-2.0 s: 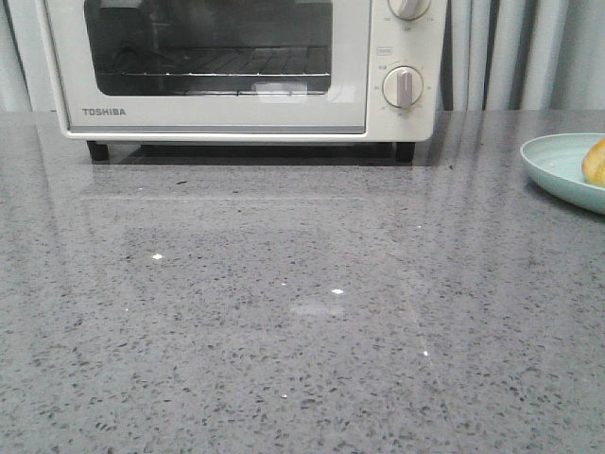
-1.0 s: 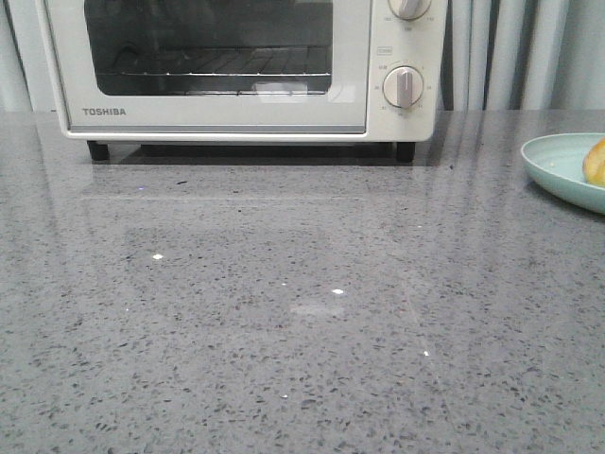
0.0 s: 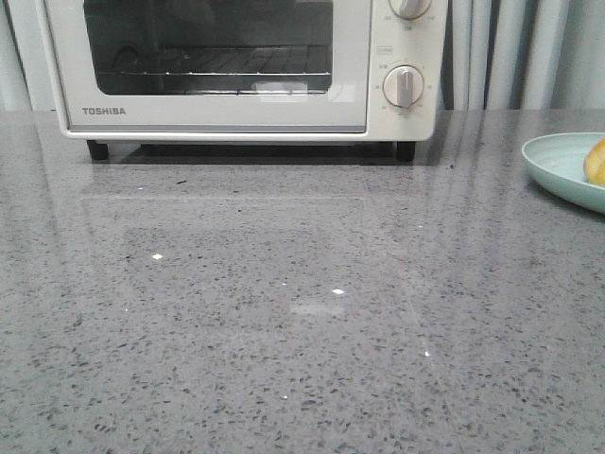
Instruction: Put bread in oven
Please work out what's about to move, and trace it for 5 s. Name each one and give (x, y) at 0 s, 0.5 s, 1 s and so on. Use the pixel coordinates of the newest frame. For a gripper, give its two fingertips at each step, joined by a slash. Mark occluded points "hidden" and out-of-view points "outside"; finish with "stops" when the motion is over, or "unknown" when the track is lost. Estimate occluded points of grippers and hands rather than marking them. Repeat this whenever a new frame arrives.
glass oven door: (210, 62) (210, 62) (210, 62) (210, 62) (210, 62) (210, 62) (210, 62) (209, 62) (202, 83) (193, 166) (193, 166)

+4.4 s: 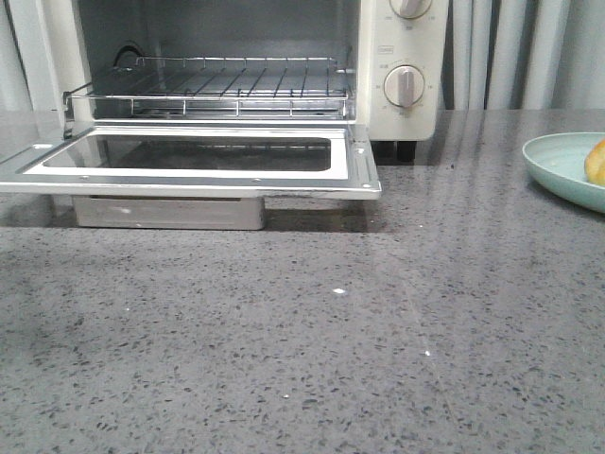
golden croissant bread: (597, 163) (597, 163) (597, 163) (597, 163) (597, 163) (585, 143) (555, 94) (524, 45) (464, 14) (359, 13) (253, 11)

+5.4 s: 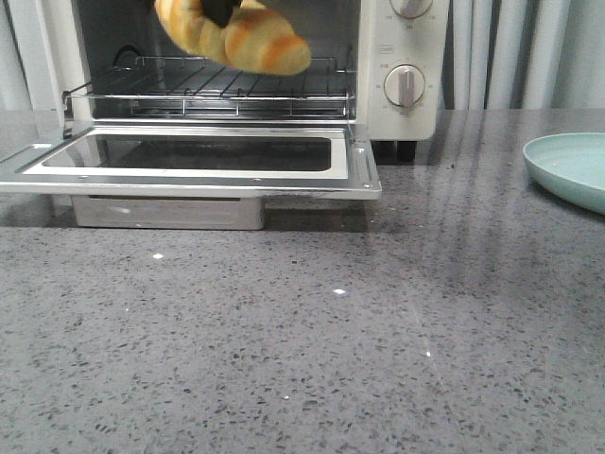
golden croissant bread: (233, 36) (236, 60) (238, 64) stops
black robot gripper: (222, 26)/(244, 9) (228, 55)/(247, 35) (208, 75)/(255, 26) outside outside outside outside outside outside outside outside

